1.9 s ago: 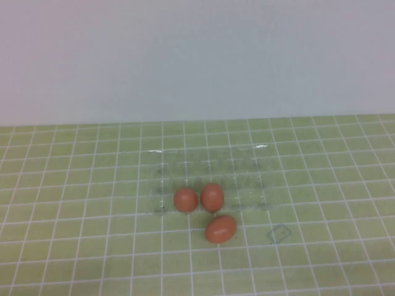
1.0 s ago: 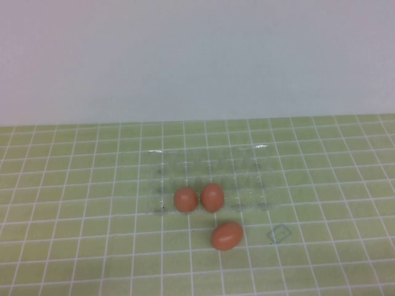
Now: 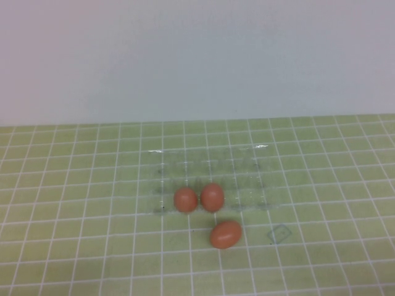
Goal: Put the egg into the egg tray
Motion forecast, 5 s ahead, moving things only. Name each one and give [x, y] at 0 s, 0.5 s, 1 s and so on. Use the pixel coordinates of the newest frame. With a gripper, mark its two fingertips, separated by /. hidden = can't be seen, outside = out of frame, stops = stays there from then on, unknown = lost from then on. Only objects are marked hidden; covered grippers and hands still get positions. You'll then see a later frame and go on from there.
brown egg: [226, 234] [226, 234] [226, 234] [226, 234] [226, 234] [226, 234] [226, 234] [225, 235] [222, 236] [226, 238] [199, 195]
robot's right gripper: outside outside outside [384, 212]/[384, 212] [317, 213]/[317, 213] [252, 205]/[252, 205] [228, 237]/[223, 222] [233, 254]/[220, 219] [236, 258]/[224, 224] [232, 251]/[226, 229] [197, 210]/[208, 191]

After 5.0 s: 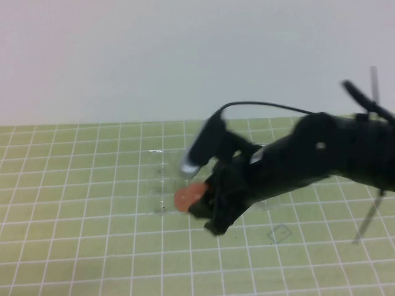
brown egg: [199, 195] [246, 158] [241, 169] [238, 171] [239, 164] [248, 170] [241, 168] [240, 192] stops
robot's right gripper: [197, 210]/[208, 191] [237, 169]/[256, 159] [231, 184]/[249, 171] [231, 181]/[248, 166] [230, 154]/[249, 143] [237, 176]/[256, 171] [230, 174]/[249, 167] [228, 175]/[251, 166] [232, 180]/[235, 178] [269, 103]/[270, 103] [315, 157]/[315, 157]

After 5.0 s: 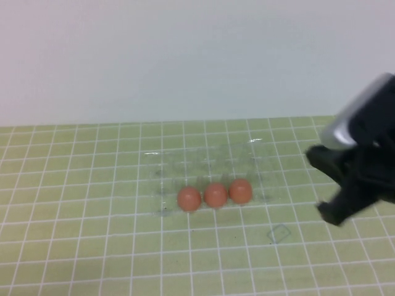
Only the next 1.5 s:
robot's right gripper: [315, 157]/[315, 157] outside outside outside

